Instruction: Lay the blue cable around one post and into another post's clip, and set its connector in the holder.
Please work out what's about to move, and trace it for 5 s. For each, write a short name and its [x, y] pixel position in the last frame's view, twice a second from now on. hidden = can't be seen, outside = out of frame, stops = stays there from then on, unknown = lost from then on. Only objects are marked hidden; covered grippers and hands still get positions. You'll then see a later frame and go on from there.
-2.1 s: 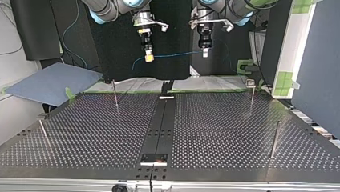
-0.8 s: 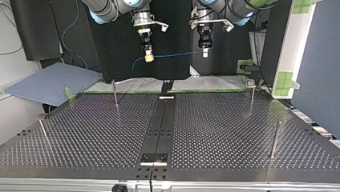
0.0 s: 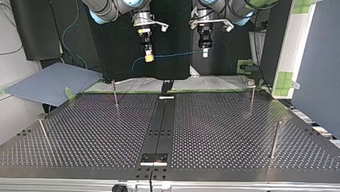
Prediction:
blue cable: [191, 53] [191, 53] [191, 51] [191, 50] [191, 50] [192, 53] [195, 60] [198, 68] [208, 76] [220, 82] [231, 89]
robot's left gripper: [205, 56] [205, 56] [204, 54] [204, 54] [204, 54] [206, 52] [217, 46] [221, 57] [230, 76] [245, 82] [273, 92]
robot's right gripper: [149, 58] [149, 58] [150, 57] [149, 57] [148, 53] [150, 55] [150, 61] [152, 72] [155, 78] [158, 88] [168, 94]

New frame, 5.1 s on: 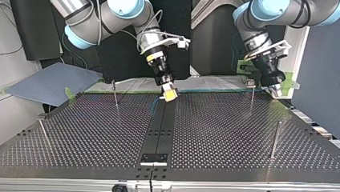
blue cable: [234, 91] [244, 101] [254, 110] [260, 117] [264, 121] [267, 125] [264, 125] [261, 125] [259, 125] [256, 126] [252, 126]
robot's left gripper: [278, 95] [299, 109] [310, 125] [335, 145] outside [332, 151] [315, 144] [312, 144] [303, 141] [301, 142] [290, 138]
robot's right gripper: [171, 95] [183, 98] [186, 107] [192, 112] [205, 111] [207, 117] [205, 117] [202, 116] [199, 118] [197, 119] [191, 118]

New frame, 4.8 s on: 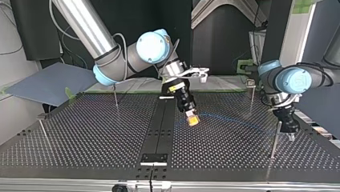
blue cable: [253, 126] [251, 126] [248, 126] [242, 129] [234, 130] [223, 133] [216, 133] [212, 128] [213, 112] [213, 115] [211, 114]
robot's left gripper: [293, 139] [287, 139] [285, 136] [278, 139] [279, 137] [275, 135] [273, 133] [274, 133] [273, 133] stops
robot's right gripper: [193, 118] [190, 115] [187, 113] [172, 114] [154, 113] [129, 117] [109, 113] [92, 102] [96, 88] [94, 74] [94, 62]

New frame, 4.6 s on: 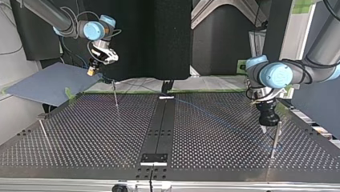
robot's left gripper: [272, 133] [269, 133] [267, 132] [265, 132] [268, 129] [267, 129] [265, 128] [265, 128] [275, 123] [289, 107] [302, 109]
robot's right gripper: [93, 72] [94, 59] [93, 54] [92, 63] [90, 65] [84, 71] stops

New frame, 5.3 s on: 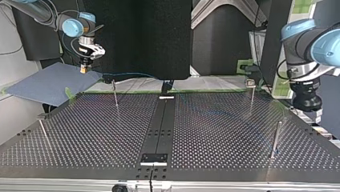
robot's left gripper: [309, 118] [331, 129] [309, 120] [285, 109] [273, 101] [277, 95] [285, 92] [284, 92] [283, 92] [284, 92] [286, 91]

